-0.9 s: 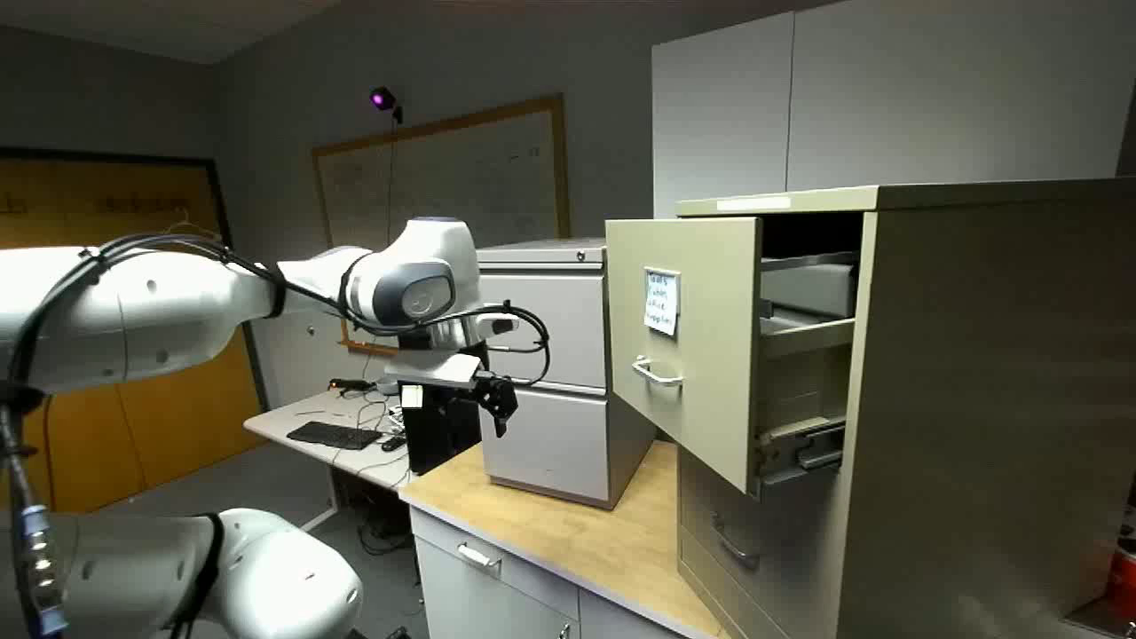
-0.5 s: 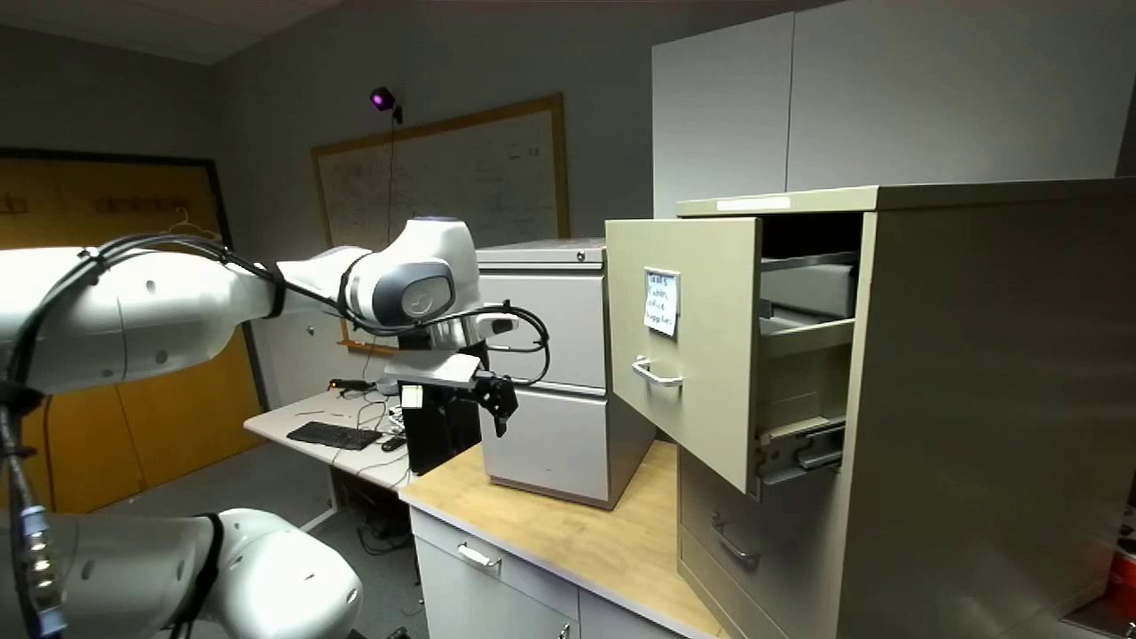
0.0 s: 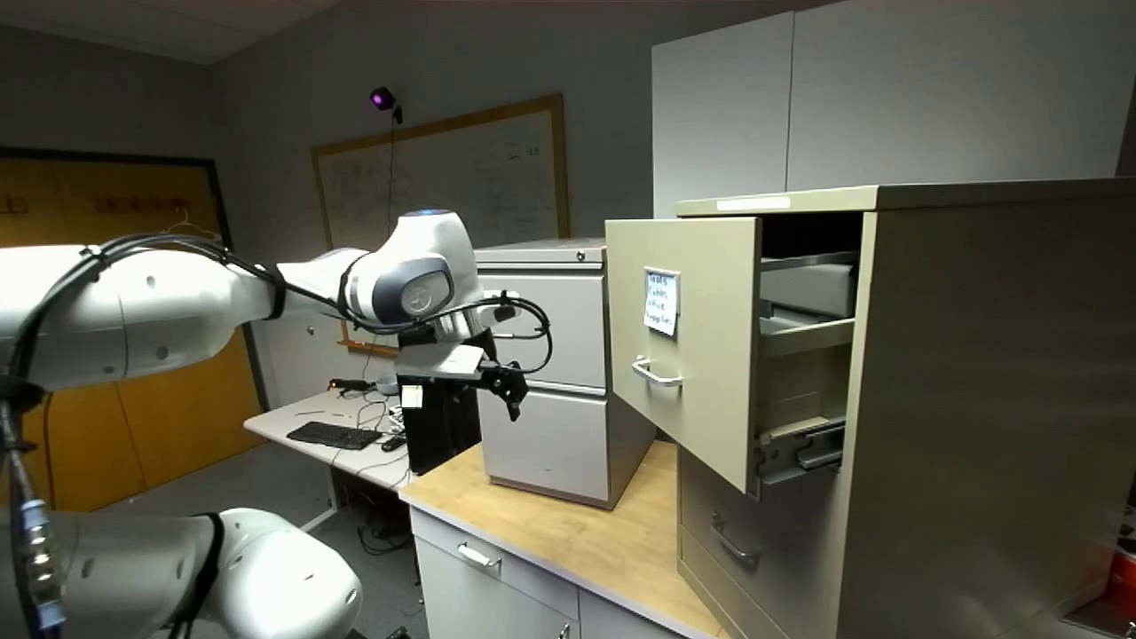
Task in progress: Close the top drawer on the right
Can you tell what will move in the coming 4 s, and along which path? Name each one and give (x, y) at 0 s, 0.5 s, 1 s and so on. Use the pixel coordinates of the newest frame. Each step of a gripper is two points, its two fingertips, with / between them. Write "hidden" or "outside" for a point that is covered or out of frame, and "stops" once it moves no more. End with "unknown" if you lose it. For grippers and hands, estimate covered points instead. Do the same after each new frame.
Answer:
olive metal drawer with paper label: (730, 341) (730, 341) (730, 341) (730, 341) (731, 341) (739, 339) (755, 336) (767, 331) (772, 330)
gripper: (513, 418)/(469, 412) (547, 354)/(521, 360) (584, 306)/(582, 308) (627, 273)/(627, 273) (633, 281)/(633, 282) (638, 281)/(638, 281) (670, 284)/(670, 284) (689, 284)/(689, 285) (697, 284)/(697, 284)

